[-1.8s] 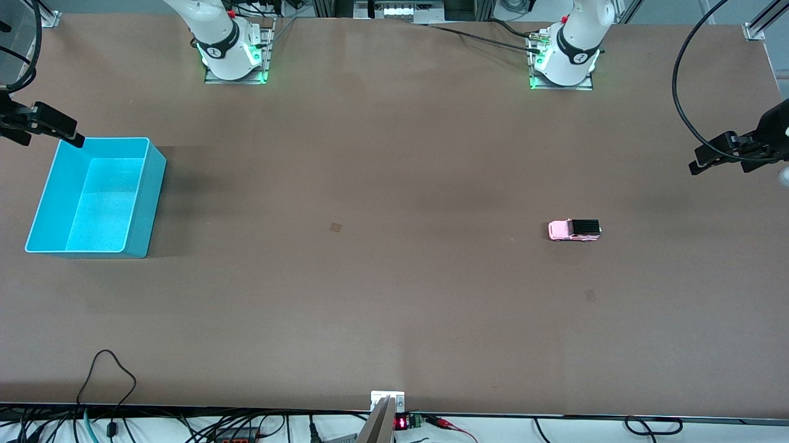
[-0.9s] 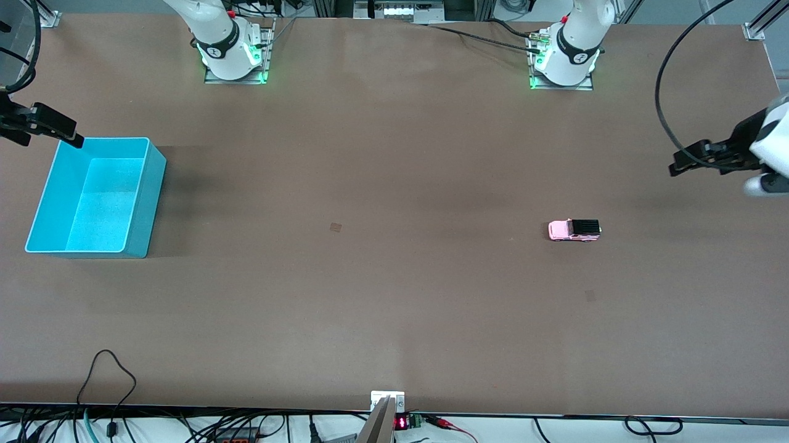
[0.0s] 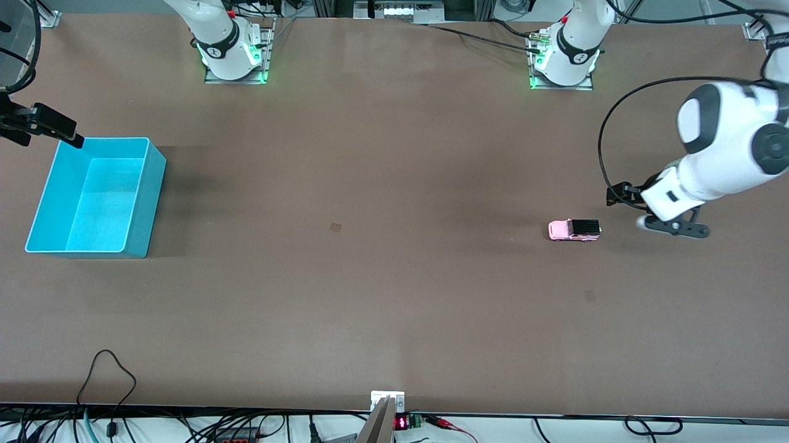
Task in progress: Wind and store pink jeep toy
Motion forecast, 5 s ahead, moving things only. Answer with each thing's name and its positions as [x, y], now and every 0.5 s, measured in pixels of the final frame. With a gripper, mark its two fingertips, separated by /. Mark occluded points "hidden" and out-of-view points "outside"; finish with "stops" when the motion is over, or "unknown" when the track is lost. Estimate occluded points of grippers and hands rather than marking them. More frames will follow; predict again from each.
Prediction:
robot's left gripper: [610, 202]/[646, 208] [604, 197]/[633, 219] [589, 202]/[603, 233] [585, 209]/[592, 241] [580, 209]/[586, 239] [577, 211]/[583, 241] [576, 212]/[581, 240] [576, 213]/[581, 240] [577, 219]/[580, 237] stops

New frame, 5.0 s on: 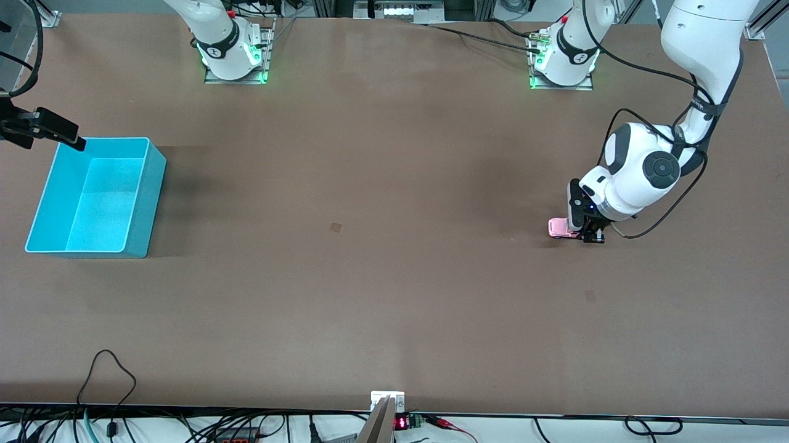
pink toy jeep: [574, 228] [585, 228] [597, 229] [615, 230] [631, 230] [649, 230] [649, 230] [627, 230] [589, 231] [533, 233] [467, 235]
robot's left gripper: [578, 220]/[579, 236] [582, 221]/[584, 237] [600, 221]/[603, 237] [617, 222]/[621, 238] [634, 222]/[638, 238] [651, 222]/[655, 238] [649, 215]/[653, 243] [669, 206]/[671, 241] [655, 207]/[654, 242] [638, 213]/[636, 248] [611, 219]/[607, 254]

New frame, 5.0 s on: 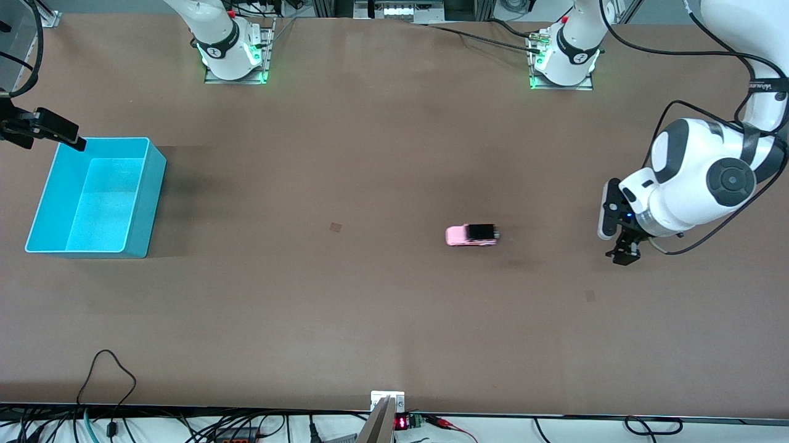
pink toy jeep: [472, 235] [403, 236] [341, 236] [294, 236] [261, 236] [250, 236] [250, 236] [250, 236] [250, 236] [231, 238] [200, 240]
robot's left gripper: [613, 219]/[609, 254] [592, 219]/[598, 255] [596, 229]/[622, 261] [615, 232]/[655, 253] [653, 234]/[696, 241] [680, 209]/[723, 207] [675, 202]/[719, 201] [671, 196]/[714, 194] [669, 182]/[714, 181] [673, 169]/[719, 168] [669, 168]/[717, 167]
robot's right gripper: [33, 144]/[81, 146] [35, 145]/[83, 147] [62, 157]/[108, 158] [113, 175]/[156, 167] [159, 199]/[194, 176] [202, 226]/[223, 194] [232, 243]/[243, 211] [245, 251]/[252, 220] [250, 253]/[256, 223] [253, 247]/[257, 231] [221, 250]/[230, 234]

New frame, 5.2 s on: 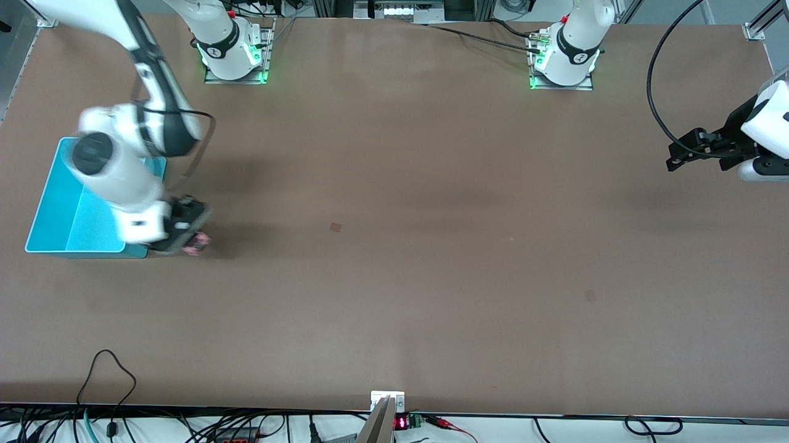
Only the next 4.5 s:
pink toy jeep: [189, 241] [113, 212] [102, 197] [114, 200] stops
robot's right gripper: [175, 245]/[190, 230] [71, 217]/[93, 211] [90, 204]/[109, 204] [106, 206]/[124, 206] [103, 207]/[127, 207] [72, 216]/[107, 217] [24, 203]/[65, 202] [19, 161]/[68, 161] [62, 152]/[112, 151] [62, 154]/[111, 154]

